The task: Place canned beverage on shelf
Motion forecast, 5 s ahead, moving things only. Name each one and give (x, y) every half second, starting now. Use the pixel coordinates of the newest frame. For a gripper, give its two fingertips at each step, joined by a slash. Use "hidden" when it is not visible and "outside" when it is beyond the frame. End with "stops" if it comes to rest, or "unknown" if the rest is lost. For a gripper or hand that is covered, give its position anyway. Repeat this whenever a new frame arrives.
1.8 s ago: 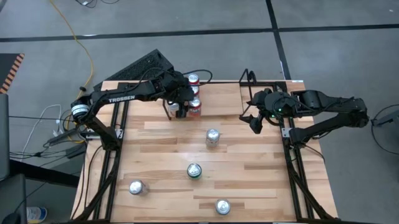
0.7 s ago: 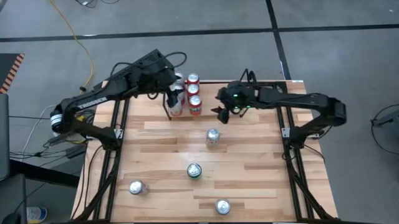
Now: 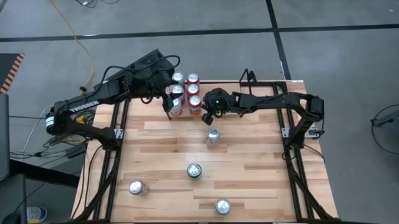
silver soda can: (213, 138) (213, 138) (213, 138) (213, 138) (213, 138) (213, 138) (213, 138) (213, 137) (217, 125) (214, 110) (211, 106)
robot's left gripper: (179, 82)/(183, 92) (178, 84)/(182, 94) (185, 101)/(185, 113) (209, 110)/(208, 125) (219, 120)/(219, 134) (217, 125)/(218, 138) (214, 125)/(216, 138) (213, 126)/(215, 136) (220, 114)/(221, 125) (216, 98)/(217, 109) (214, 94)/(214, 105)
robot's right gripper: (202, 106)/(202, 105) (200, 103)/(200, 103) (223, 104)/(224, 102) (235, 113)/(238, 101) (236, 116)/(238, 104) (237, 118)/(239, 106) (238, 119)/(241, 107) (239, 119)/(242, 107) (239, 119)/(242, 107) (252, 110)/(256, 98) (252, 110)/(256, 99)

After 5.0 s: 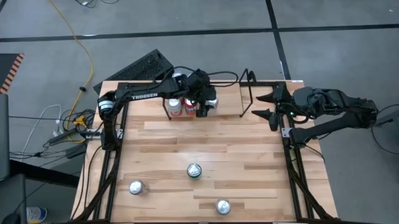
robot's left gripper: (214, 94)/(214, 105) (214, 94)/(212, 105) (212, 93)/(210, 103) (212, 93)/(210, 104) (212, 95)/(210, 105) (213, 91)/(211, 104) (213, 84)/(212, 99) (200, 79)/(200, 98) (182, 86)/(181, 106) stops
robot's right gripper: (252, 110)/(256, 99) (251, 111)/(255, 100) (251, 111)/(255, 100) (251, 111)/(255, 100) (251, 114)/(255, 103) (252, 119)/(254, 108) (243, 117)/(248, 105) (216, 110)/(218, 98) (209, 105)/(212, 92) (207, 105)/(211, 92) (208, 97)/(213, 87)

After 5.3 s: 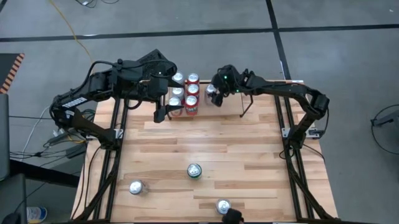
silver soda can: (211, 95) (211, 94) (211, 94) (211, 94) (210, 93) (209, 90) (209, 89) (209, 89) stops
robot's left gripper: (183, 86)/(184, 105) (183, 86)/(184, 105) (180, 83)/(184, 100) (179, 84)/(183, 101) (179, 84)/(183, 102) (179, 84)/(182, 102) (178, 86)/(181, 103) (177, 85)/(181, 102) (177, 85)/(181, 102) (175, 97)/(177, 114) (160, 148)/(160, 165)
robot's right gripper: (208, 94)/(213, 84) (206, 85)/(211, 74) (222, 87)/(223, 86) (217, 93)/(217, 93) (213, 95)/(213, 95) (212, 88)/(212, 88) (214, 92)/(214, 92) (210, 94)/(210, 94) (208, 88)/(208, 88) (208, 83)/(208, 83) (231, 71)/(233, 66)

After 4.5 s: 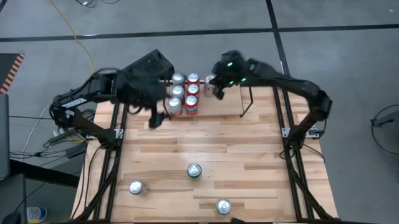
silver soda can: (138, 188) hidden hidden hidden (138, 188) (138, 188) hidden hidden (141, 186) (151, 179) hidden
robot's left gripper: (175, 97)/(177, 114) (160, 148)/(160, 165) (151, 178)/(153, 196) (141, 182)/(144, 199) (139, 186)/(141, 203) (138, 180)/(137, 197) (138, 178)/(135, 195) (140, 184)/(136, 201) (142, 182)/(141, 196) (146, 167)/(152, 178) (146, 152)/(154, 161)
robot's right gripper: (208, 83)/(208, 83) (231, 71)/(233, 66) (229, 79)/(233, 68) (223, 84)/(226, 73) (219, 85)/(223, 74) (219, 85)/(223, 75) (219, 85)/(223, 75) (219, 85)/(223, 75) (219, 85)/(223, 75) (225, 89)/(230, 80) (229, 89)/(233, 79)

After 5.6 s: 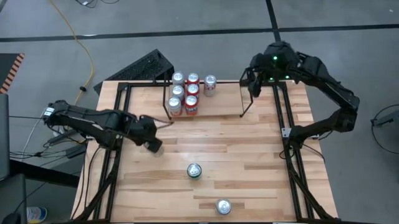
silver soda can: (155, 148) (189, 126) (209, 105) (209, 104) (210, 104) (210, 103) (215, 104) (221, 104) (228, 104) (238, 104) (239, 104)
robot's left gripper: (149, 141)/(158, 146) (179, 120)/(189, 123) (200, 98)/(212, 102) (204, 93)/(216, 96) (202, 95)/(213, 98) (202, 97)/(213, 101) (202, 95)/(214, 100) (208, 97)/(220, 102) (200, 79)/(212, 87) (183, 69)/(196, 79) (182, 69)/(196, 80)
robot's right gripper: (239, 81)/(244, 71) (245, 74)/(251, 65) (249, 76)/(255, 67) (249, 76)/(256, 67) (250, 76)/(256, 67) (250, 76)/(256, 67) (250, 76)/(256, 67) (252, 81)/(258, 73) (236, 93)/(244, 89) (242, 91)/(250, 88) (260, 90)/(271, 87)

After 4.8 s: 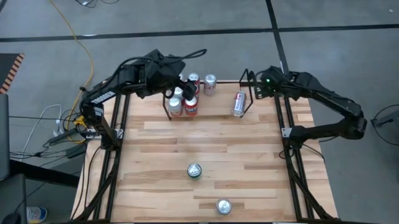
silver soda can: (239, 104) (239, 104) (239, 104) (239, 104) (238, 104) (238, 104) (238, 104) (234, 105) (224, 105) (214, 104) (213, 104)
robot's left gripper: (182, 69)/(196, 79) (184, 72)/(197, 82) (183, 74)/(196, 85) (183, 74)/(196, 85) (184, 75)/(196, 86) stops
robot's right gripper: (261, 89)/(271, 87) (250, 93)/(260, 89) (253, 86)/(264, 83) (252, 92)/(262, 87) (251, 93)/(261, 89) (260, 90)/(270, 87) (253, 98)/(262, 98) (246, 98)/(253, 100) (245, 97)/(251, 99) (252, 75)/(257, 77) (230, 88)/(238, 87)

